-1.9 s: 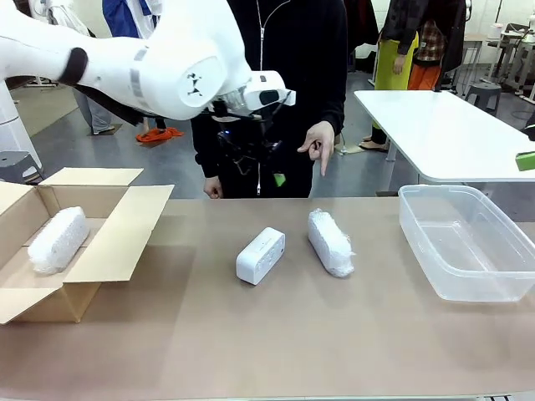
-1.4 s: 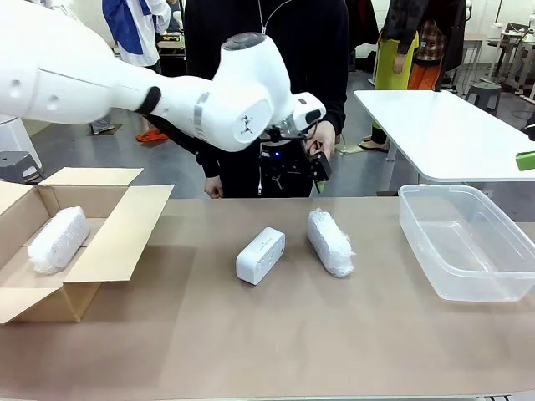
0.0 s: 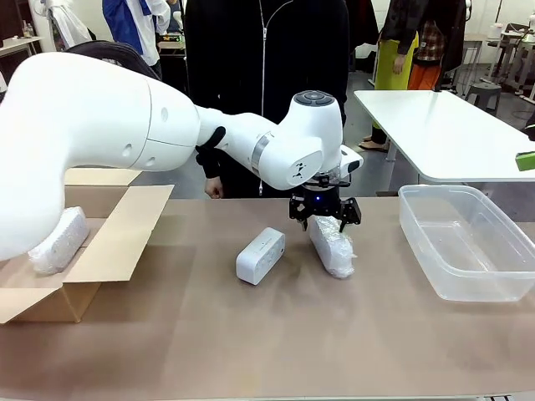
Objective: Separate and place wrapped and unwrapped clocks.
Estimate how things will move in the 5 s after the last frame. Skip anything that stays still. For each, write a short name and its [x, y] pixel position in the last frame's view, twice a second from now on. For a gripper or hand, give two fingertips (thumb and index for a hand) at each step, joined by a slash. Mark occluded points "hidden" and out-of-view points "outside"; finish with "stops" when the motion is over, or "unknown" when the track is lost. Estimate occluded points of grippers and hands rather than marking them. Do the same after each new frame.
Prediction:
bubble-wrapped clock: [332, 244] [331, 243] [331, 243] [331, 243] [331, 243] [331, 243] [331, 243] [331, 243] [331, 243] [328, 243] [321, 244]
robot's left gripper: [344, 234]/[309, 230] [346, 230]/[311, 226] [349, 225]/[313, 220] [340, 230]/[304, 226] [344, 233]/[308, 230] [343, 238]/[308, 236] [343, 239]/[308, 238] [342, 240]/[308, 239] [342, 240]/[308, 240] [332, 242]/[316, 240] [323, 241]/[322, 241]

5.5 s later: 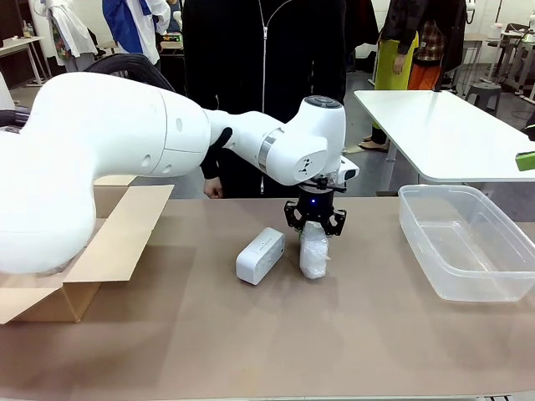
bubble-wrapped clock: [314, 245] [314, 220] [318, 193] [318, 183] [316, 185] [316, 185] [316, 185] [313, 180] [310, 174] [298, 165] [242, 139]
robot's left gripper: [323, 243]/[307, 240] [320, 219]/[314, 218] [326, 191]/[316, 189] [333, 180]/[311, 176] [332, 182]/[309, 178] [332, 182]/[309, 178] [332, 182]/[309, 178] [332, 182]/[309, 178] [335, 184]/[312, 179] [315, 161]/[293, 156] [263, 136]/[240, 132]

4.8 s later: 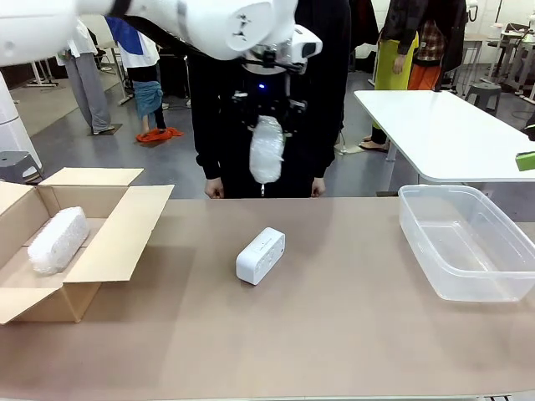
bubble-wrapped clock: [267, 147] [204, 128] [137, 133] [109, 154] [80, 176] [67, 196] [72, 215] [75, 230] stops
robot's left gripper: [286, 145]/[264, 141] [221, 122]/[196, 118] [154, 124]/[127, 123] [124, 135]/[99, 132] [89, 165]/[67, 160] [89, 195]/[70, 191] [94, 212]/[76, 208] [100, 228]/[82, 225] [96, 228]/[85, 226] [94, 223]/[88, 222] [102, 226]/[76, 221]

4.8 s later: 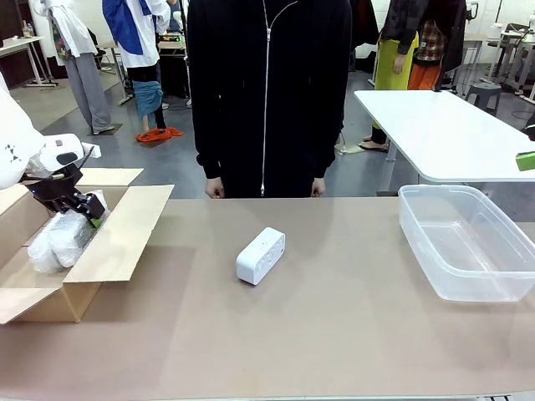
bubble-wrapped clock: [77, 231] [79, 232] [90, 239] stops
robot's left gripper: [100, 225]/[80, 221] [102, 227]/[76, 223] [103, 224]/[72, 219] [95, 206]/[62, 201] [82, 188]/[45, 182] [82, 186]/[43, 178] [82, 186]/[43, 179] [82, 186]/[43, 179] [82, 186]/[43, 179] [54, 179]/[21, 165] outside

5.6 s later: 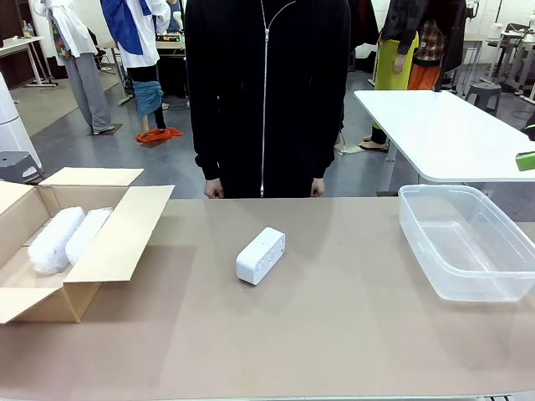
hand on the left: [222, 197]/[217, 199] [222, 197]/[217, 199] [222, 197]/[217, 199] [221, 197]/[216, 199] [220, 197]/[215, 199] [219, 197]/[214, 199] [211, 197]/[206, 198] [208, 198]/[202, 199] [217, 198]/[211, 199] stops
hand on the right: [312, 195]/[316, 196] [311, 195]/[316, 196] [311, 195]/[316, 196] [311, 195]/[317, 196] [314, 156]/[321, 159] [304, 101]/[315, 112] [263, 165]/[277, 194] [261, 163]/[277, 191] [267, 163]/[281, 193] stops
robot's left gripper: outside outside outside/[17, 150] [10, 180]/[30, 155] stops
robot's right gripper: [528, 137]/[517, 163] [528, 137]/[517, 163] [528, 137]/[517, 163] [528, 137]/[517, 163] [528, 137]/[517, 163] [528, 137]/[517, 163] [528, 137]/[517, 163] [528, 137]/[517, 163] [528, 137]/[517, 163] [509, 135]/[499, 163] [438, 107]/[435, 134]

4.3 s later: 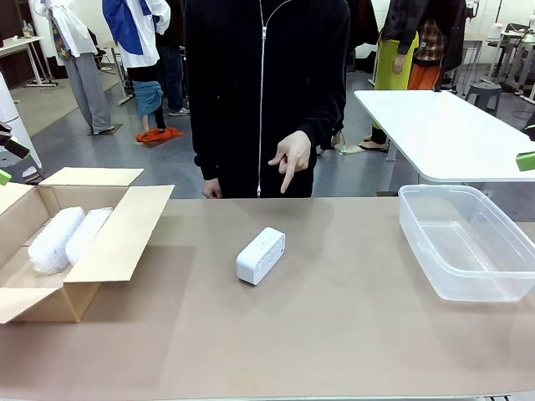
hand on the right: [269, 163]/[283, 192] [268, 161]/[282, 190] [267, 161]/[280, 189] [267, 160]/[281, 188] [269, 160]/[282, 188] [270, 160]/[284, 188] [272, 161]/[286, 188] [276, 161]/[289, 188] [280, 162]/[292, 188] [283, 163]/[295, 189] outside
robot's right gripper: [527, 137]/[516, 163] [460, 119]/[454, 147] [404, 110]/[412, 133] [335, 129]/[352, 153] [296, 172]/[314, 195] [266, 199]/[287, 220] [252, 219]/[275, 238] [258, 227]/[284, 243] [259, 231]/[285, 246] [256, 239]/[283, 253] [258, 245]/[284, 258]

